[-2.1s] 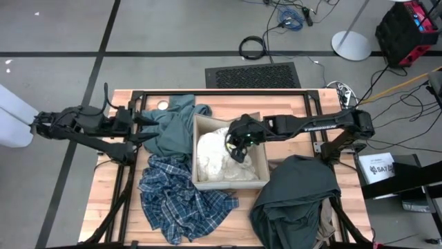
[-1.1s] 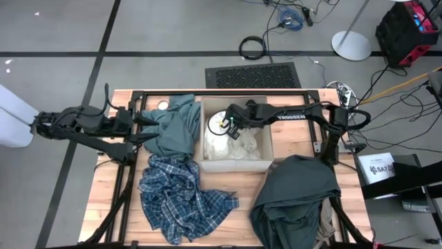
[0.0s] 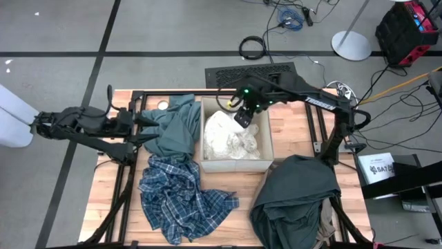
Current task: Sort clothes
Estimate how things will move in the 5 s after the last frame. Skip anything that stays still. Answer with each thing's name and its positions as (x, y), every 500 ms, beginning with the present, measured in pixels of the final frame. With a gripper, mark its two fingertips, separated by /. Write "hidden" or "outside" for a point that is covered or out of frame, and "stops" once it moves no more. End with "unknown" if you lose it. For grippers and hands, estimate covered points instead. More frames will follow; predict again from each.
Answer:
teal garment: (172, 128) (172, 128) (172, 128) (172, 128) (172, 128) (172, 128) (169, 128) (158, 142) (158, 152) (168, 153) (174, 154)
robot's left gripper: (162, 125)/(162, 136) (169, 134)/(170, 144) (169, 126)/(174, 134) (166, 124)/(172, 130) (171, 130)/(176, 136) (182, 145)/(182, 145) (173, 139)/(173, 139) (126, 152)/(126, 152) (140, 193)/(131, 197) (172, 191)/(166, 197) (167, 168)/(166, 175)
robot's right gripper: (238, 116)/(244, 108) (243, 152)/(247, 142) (243, 173)/(248, 160) (238, 191)/(242, 178) (237, 192)/(241, 179) (238, 193)/(242, 180) (241, 192)/(245, 179) (241, 186)/(246, 173) stops

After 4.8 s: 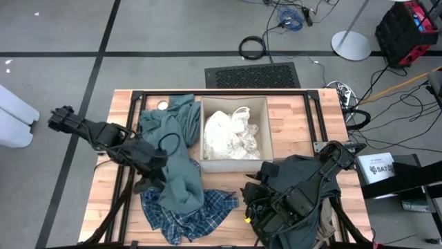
robot's left gripper: (166, 181)/(164, 188) (162, 140)/(165, 146) (153, 121)/(157, 126) (151, 117)/(155, 122) (150, 121)/(153, 127) (151, 121)/(153, 125) (163, 136)/(163, 136) (142, 120)/(142, 121) (112, 99)/(112, 99) (167, 104)/(167, 104) (195, 123)/(195, 124)
robot's right gripper: (242, 187)/(246, 175) (241, 186)/(246, 174) (241, 186)/(245, 173) (241, 186)/(245, 174) (244, 192)/(248, 179) (241, 188)/(245, 175) (241, 186)/(245, 173) (237, 183)/(242, 170) (196, 195)/(196, 181) (181, 164)/(178, 154) (192, 153)/(186, 147)

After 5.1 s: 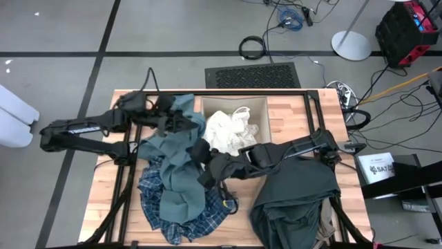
teal garment: (178, 158) (180, 158) (180, 159) (181, 160) (187, 158) (192, 157) (195, 156) stops
robot's left gripper: (198, 126)/(198, 126) (207, 136)/(207, 136) (206, 142)/(205, 143) (195, 141)/(191, 143) (180, 139)/(175, 141) (169, 161)/(166, 165) (164, 168)/(162, 172) (163, 159)/(159, 165) (177, 179)/(175, 185) (160, 170)/(160, 176) (166, 168)/(167, 174)
robot's right gripper: (194, 154)/(187, 149) (197, 157)/(190, 153) (194, 156)/(194, 156) (202, 158)/(202, 158) (218, 153)/(218, 153) (235, 144)/(235, 144) (238, 142)/(238, 142) (237, 139)/(237, 139) (236, 132)/(236, 132) stops

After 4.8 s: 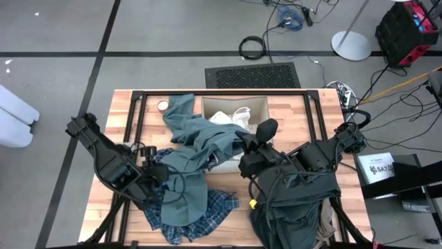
teal garment: (195, 155) (195, 155) (196, 154) (197, 153) (205, 151) (201, 161) (193, 167) (190, 169) stops
robot's left gripper: (164, 169)/(164, 175) (169, 167)/(169, 172) (173, 159)/(173, 164) (175, 155)/(175, 156) (175, 147)/(175, 147) (173, 158)/(173, 158) (176, 164)/(176, 164) (176, 166)/(176, 166) (180, 167)/(180, 167) (186, 168)/(186, 168) (185, 163)/(185, 167)
robot's right gripper: (236, 132)/(236, 132) (236, 133)/(236, 133) (237, 131)/(237, 131) (240, 126)/(240, 126) (255, 109)/(255, 109) (236, 123)/(236, 123) (192, 149)/(192, 148) (184, 159)/(181, 149) (179, 174)/(175, 163) (173, 180)/(167, 169) (171, 175)/(170, 175)

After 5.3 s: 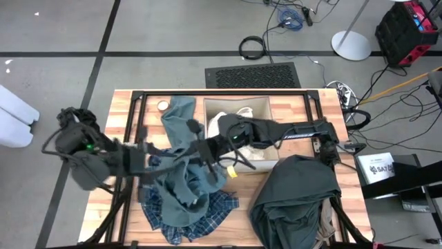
teal garment: (188, 167) (191, 154) (228, 137) (254, 142) (266, 151) (275, 158) (272, 156) (285, 147) (261, 161) (238, 175) (224, 183)
robot's left gripper: (177, 155)/(177, 168) (147, 134)/(144, 147) (150, 131)/(149, 143) (169, 136)/(172, 145) (199, 151)/(199, 159) (209, 149)/(211, 155) (208, 161)/(208, 161) (200, 171)/(200, 172) (205, 201)/(205, 201) (207, 203)/(205, 212) (215, 197)/(211, 210)
robot's right gripper: (175, 161)/(175, 161) (200, 117)/(200, 117) (272, 70)/(272, 70) (294, 81)/(294, 81) (318, 107)/(318, 107) (319, 117)/(319, 117) (312, 110)/(312, 110) (342, 94)/(342, 94) (241, 133)/(241, 133) stops

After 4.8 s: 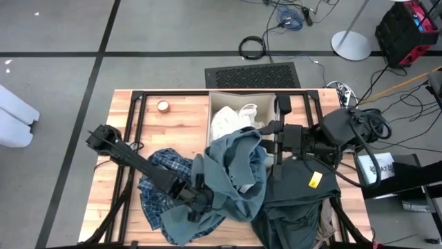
teal garment: (224, 183) (224, 183) (225, 182) (240, 147) (255, 113) (270, 78) (258, 88) (246, 98) (235, 107) (233, 117) (233, 127)
robot's left gripper: (213, 195)/(210, 208) (214, 202)/(211, 212) (220, 215)/(219, 215) (207, 190)/(207, 191) (196, 102)/(197, 103) (241, 98)/(241, 99) (245, 110)/(245, 111) (230, 127)/(230, 128) (220, 113)/(221, 123) (183, 104)/(183, 116) (169, 99)/(169, 112)
robot's right gripper: (241, 134)/(241, 134) (241, 133)/(241, 133) (240, 131)/(240, 130) (251, 110)/(251, 110) (305, 37)/(305, 36) (311, 10)/(311, 10) (274, 29)/(274, 29) (248, 44)/(248, 44) (244, 45)/(244, 44) (235, 81)/(235, 81) (224, 100)/(224, 100)

